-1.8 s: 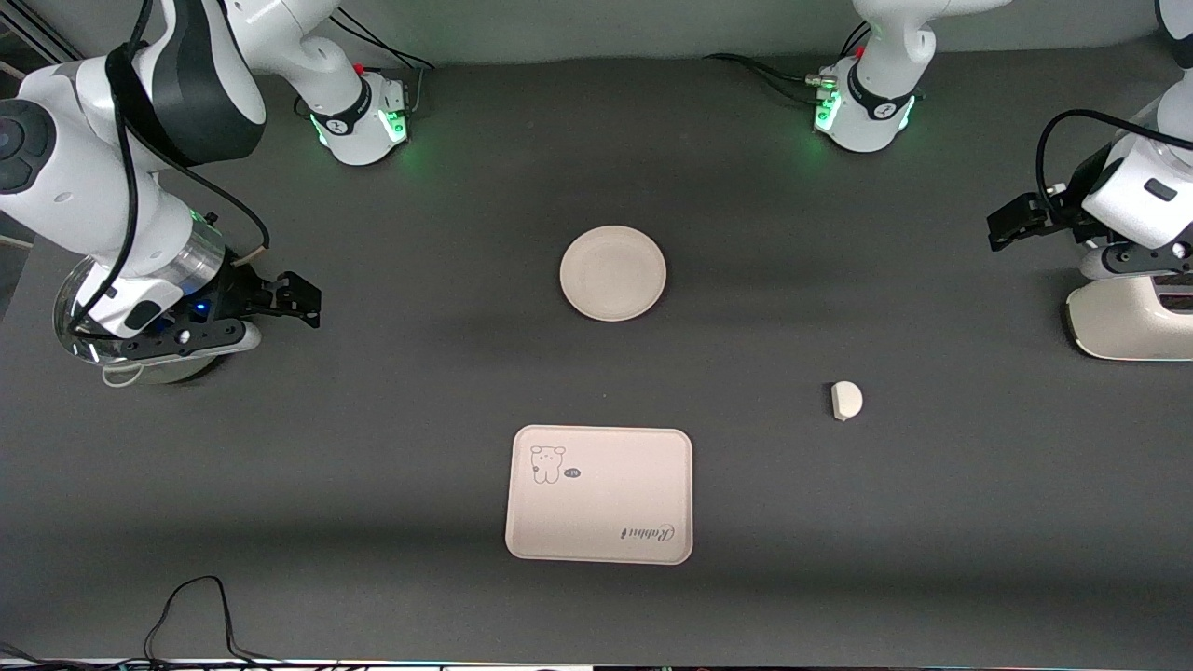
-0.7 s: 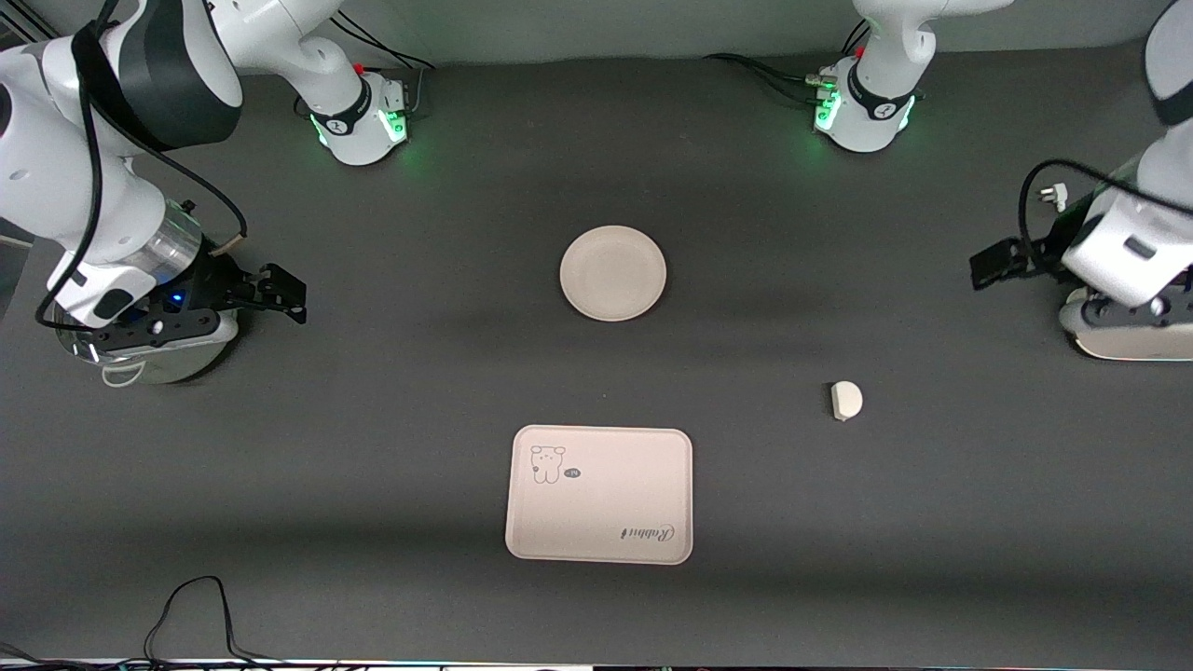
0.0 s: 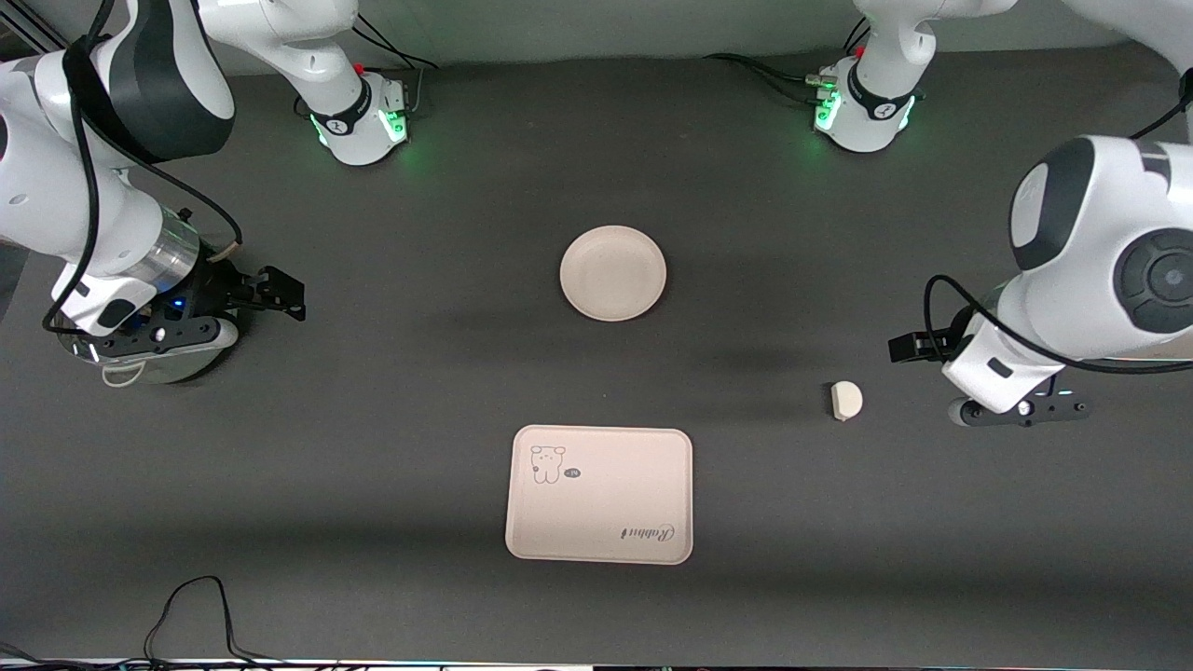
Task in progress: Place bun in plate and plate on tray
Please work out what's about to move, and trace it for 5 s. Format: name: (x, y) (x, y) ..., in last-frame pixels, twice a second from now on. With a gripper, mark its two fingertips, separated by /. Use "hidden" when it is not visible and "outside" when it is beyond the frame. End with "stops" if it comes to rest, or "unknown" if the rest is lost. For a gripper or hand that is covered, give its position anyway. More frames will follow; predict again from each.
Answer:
white bun: (846, 399) (846, 399) (846, 399) (846, 399) (846, 399) (848, 401) (861, 402) (872, 375) (857, 329) (762, 306) hidden
robot's left gripper: (903, 355)/(973, 349) (861, 386)/(919, 381) (833, 404)/(885, 400) (824, 401)/(872, 398) (831, 401)/(859, 399) (837, 403)/(855, 401) (852, 407)/(865, 405) (865, 374)/(882, 373) (855, 326)/(875, 326) (732, 296)/(752, 294) (618, 265)/(636, 263)
robot's right gripper: (237, 325)/(301, 315) (225, 306)/(291, 295) (212, 299)/(278, 289) (214, 299)/(280, 289) stops

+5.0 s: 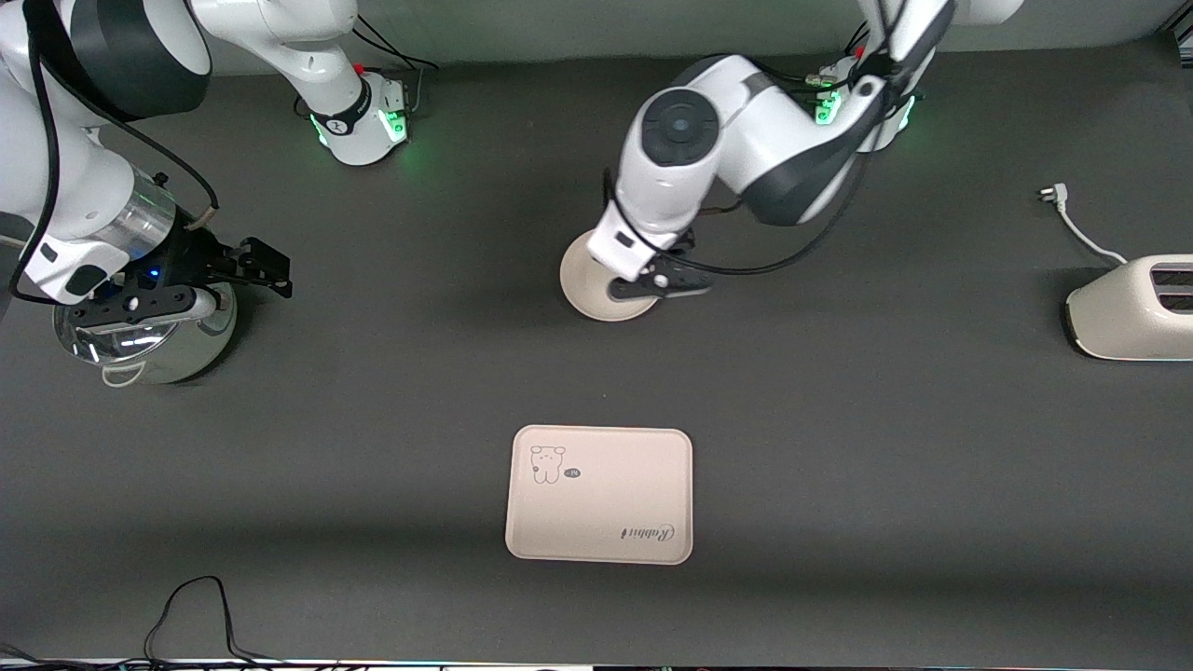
white bun: hidden hidden hidden hidden hidden (600, 265) (600, 265) (600, 265) (595, 265) (598, 275) (612, 292)
round beige plate: (613, 272) (613, 272) (613, 272) (613, 272) (613, 272) (613, 272) (613, 272) (613, 272) (613, 272) (615, 285) (619, 308)
robot's left gripper: (625, 268)/(643, 265) (592, 258)/(608, 257) (604, 260)/(619, 259) (598, 258)/(613, 257) (584, 263)/(629, 257) (628, 309)/(681, 297) (768, 361)/(829, 344) (916, 347)/(983, 329) (1023, 314)/(1098, 299) (1027, 296)/(1104, 285) (1014, 304)/(1090, 294)
robot's right gripper: (222, 303)/(288, 292) (223, 303)/(288, 292) (223, 303)/(288, 293) (223, 303)/(288, 293) (223, 304)/(289, 293) (256, 313)/(319, 300) (431, 312)/(489, 298) (532, 301)/(583, 292) (536, 314)/(582, 308) (535, 310)/(579, 305) (549, 309)/(575, 305)

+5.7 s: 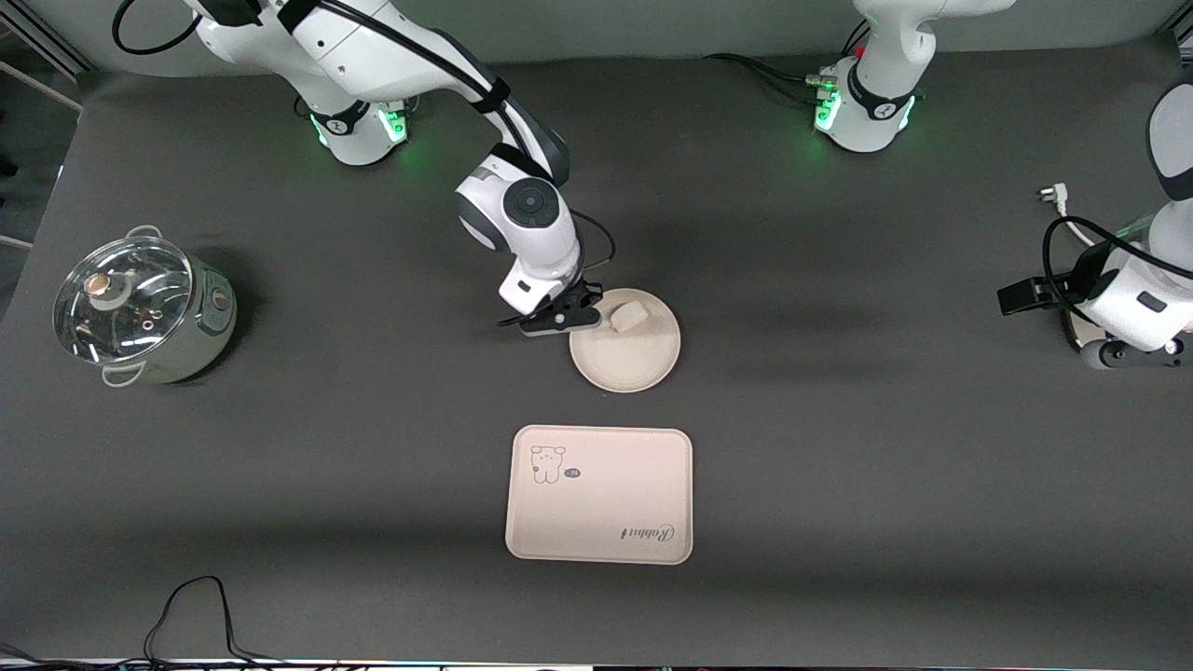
white bun: (630, 317) (625, 318) (620, 319) (625, 317) (629, 318) (637, 324) (671, 351) (673, 391) (650, 451) (645, 481) (648, 484)
round beige plate: (624, 339) (624, 339) (624, 339) (624, 339) (627, 341) (633, 348) (646, 371) (637, 412) (614, 471) (610, 502) (613, 503)
robot's right gripper: (571, 316)/(571, 316) (571, 349)/(572, 349) (571, 344)/(599, 342) (550, 351)/(597, 347) (570, 358)/(589, 356) (579, 361)/(587, 360) (586, 371)/(588, 371) (571, 411)/(574, 411) (534, 478)/(537, 478) (552, 497)/(554, 497) (538, 501)/(569, 501)

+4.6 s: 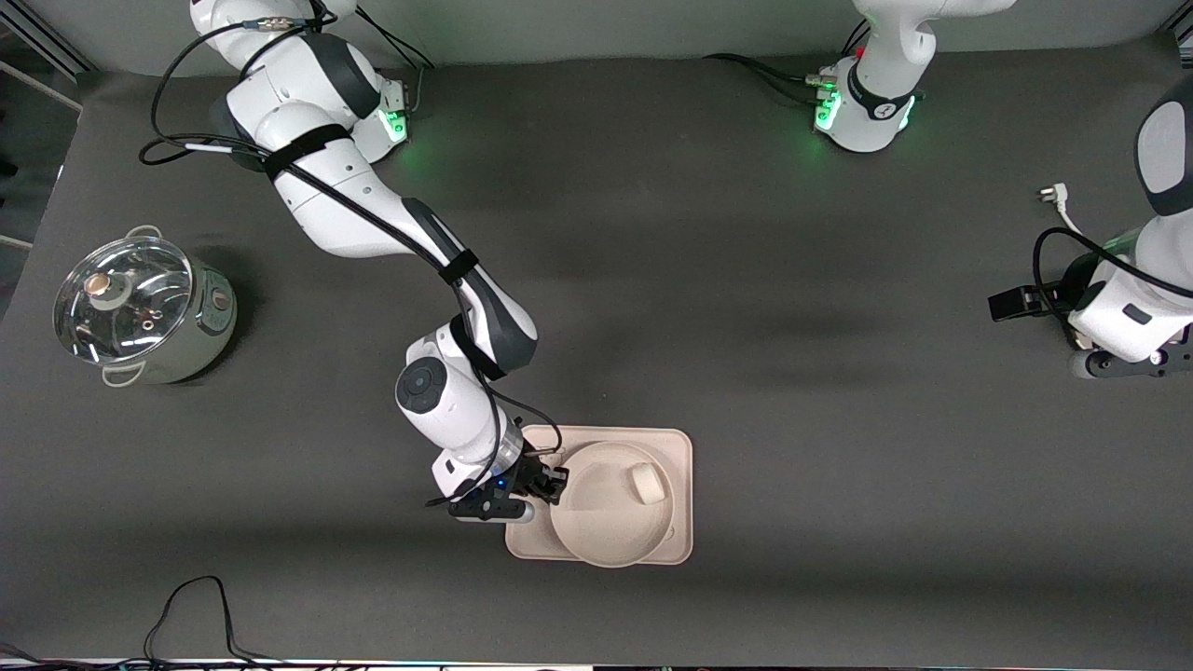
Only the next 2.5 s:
robot's left gripper: (998, 314)/(1071, 305) (997, 313)/(1071, 305) (997, 314)/(1070, 305) (996, 314)/(1070, 305) (999, 320)/(1073, 312) (1020, 307)/(1098, 297)
robot's right gripper: (553, 498)/(555, 498) (535, 502)/(571, 502) (470, 498)/(525, 497) (278, 413)/(338, 407) (161, 337)/(229, 332) (167, 325)/(235, 321)

